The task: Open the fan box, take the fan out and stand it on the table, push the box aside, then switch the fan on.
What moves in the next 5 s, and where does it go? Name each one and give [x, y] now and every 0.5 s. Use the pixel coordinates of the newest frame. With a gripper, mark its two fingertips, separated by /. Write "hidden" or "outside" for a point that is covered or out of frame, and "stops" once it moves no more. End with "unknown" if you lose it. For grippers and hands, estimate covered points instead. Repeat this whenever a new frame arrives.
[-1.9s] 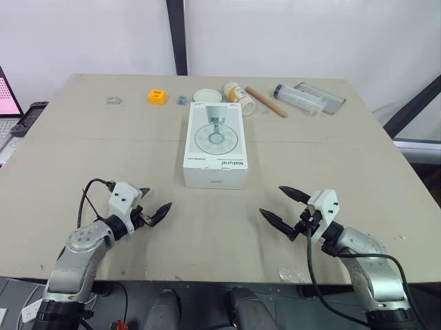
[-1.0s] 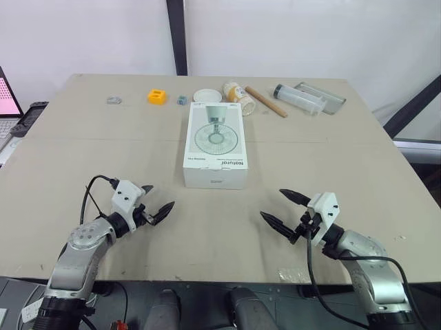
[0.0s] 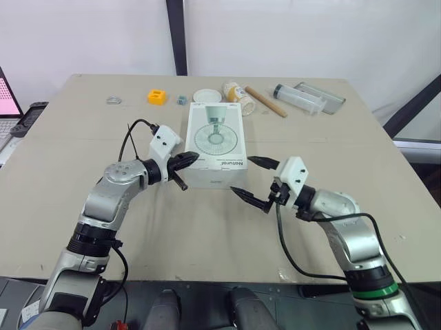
left gripper: [198, 153]/[199, 155] [202, 153]/[203, 155] [203, 153]/[205, 155] stops
right gripper: [247, 157]/[230, 187] [225, 144]/[212, 175] [224, 141]/[214, 172] [228, 133]/[216, 164] [229, 151]/[218, 182] [229, 169]/[221, 200] [231, 197]/[227, 229] [242, 197]/[234, 227] [248, 184]/[234, 205] [247, 181]/[230, 199] [244, 186]/[226, 205]

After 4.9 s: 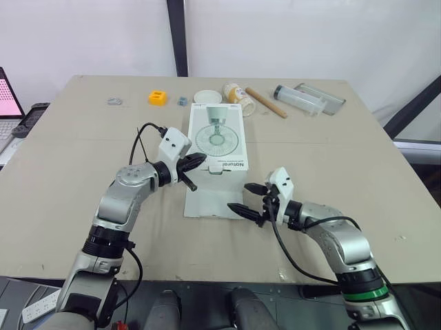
left gripper: [205, 154]/[207, 156] [207, 154]/[209, 156] [207, 153]/[209, 155] [192, 142]/[194, 144] [187, 113]/[189, 115] [199, 133]/[200, 135] [208, 149]/[209, 151] stops
right gripper: [244, 186]/[227, 204] [242, 188]/[225, 208] [241, 188]/[223, 208] [239, 181]/[225, 197] [237, 157]/[235, 159] [235, 156]/[233, 158] [231, 161]/[229, 163] [227, 181]/[225, 183] [249, 185]/[248, 187] [251, 171]/[249, 173] [247, 167]/[246, 169]

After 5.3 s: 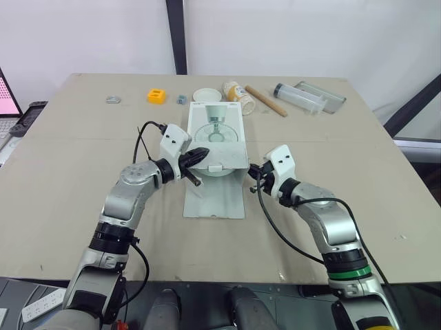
left gripper: [208, 148]/[209, 151] [208, 149]/[209, 151] [208, 149]/[210, 151] [209, 150]/[210, 152] [216, 155]/[217, 157] [208, 159]/[209, 161] [189, 161]/[190, 163] [180, 159]/[181, 161] [184, 153]/[185, 155] [185, 151]/[186, 153] [185, 148]/[187, 150]
right gripper: [247, 166]/[246, 168] [253, 153]/[252, 155] [249, 148]/[248, 150] [232, 155]/[230, 157] [229, 156]/[227, 158] stops

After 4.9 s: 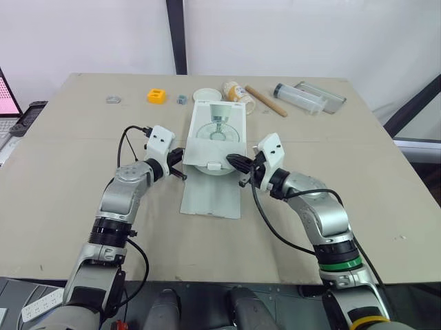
left gripper: [185, 148]/[187, 151] [185, 146]/[186, 148] [169, 138]/[170, 140] [183, 168]/[184, 170] [192, 185]/[194, 187] [205, 186]/[207, 188] [213, 182]/[214, 184] [212, 171]/[214, 173] [205, 162]/[207, 164] [213, 161]/[215, 163] [211, 158]/[213, 160]

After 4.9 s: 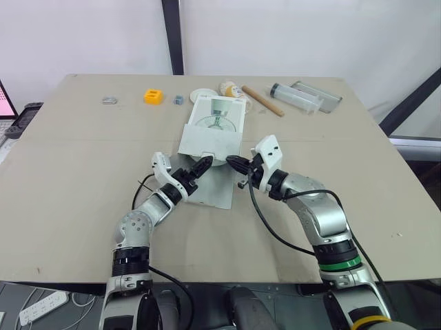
mint green desk fan: [214, 138] [214, 138] [214, 138] [214, 138] [214, 138] [214, 138] [212, 144] [209, 154] stops
left gripper: [212, 156]/[213, 158] [211, 166]/[212, 168] [210, 161]/[212, 163] [209, 157]/[211, 159] [210, 156]/[211, 158] [210, 156]/[211, 158] [206, 164]/[208, 166] [200, 177]/[201, 179] [200, 180]/[201, 182] [196, 176]/[197, 179] [192, 173]/[193, 175]
right gripper: [227, 157]/[225, 159] [227, 157]/[225, 159] [227, 158]/[225, 160] [226, 158]/[225, 160] [226, 159]/[225, 161] [226, 160]/[225, 162] [225, 160]/[224, 162] [224, 160]/[222, 162] [221, 152]/[220, 154] [223, 149]/[221, 151] [225, 147]/[224, 149]

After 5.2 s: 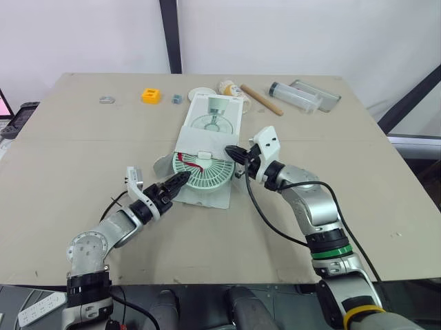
mint green desk fan: [207, 156] [209, 156] [208, 164] [206, 177] [205, 185] [206, 186] [206, 187] [209, 187] stops
left gripper: [190, 171]/[191, 173] [193, 168]/[193, 170] [191, 176]/[192, 178] [188, 191]/[188, 194] [177, 193]/[181, 200] [158, 174]/[168, 192] [138, 156]/[154, 184] [161, 176]/[161, 206] [180, 193]/[173, 218] [189, 194]/[181, 215] [194, 192]/[184, 209]
right gripper: [226, 146]/[225, 148] [226, 146]/[225, 148] [226, 147]/[224, 149] [226, 147]/[224, 150] [232, 150]/[228, 155] [247, 154]/[237, 169] [263, 158]/[247, 183] [266, 182]/[258, 214] [263, 187]/[258, 223] stops

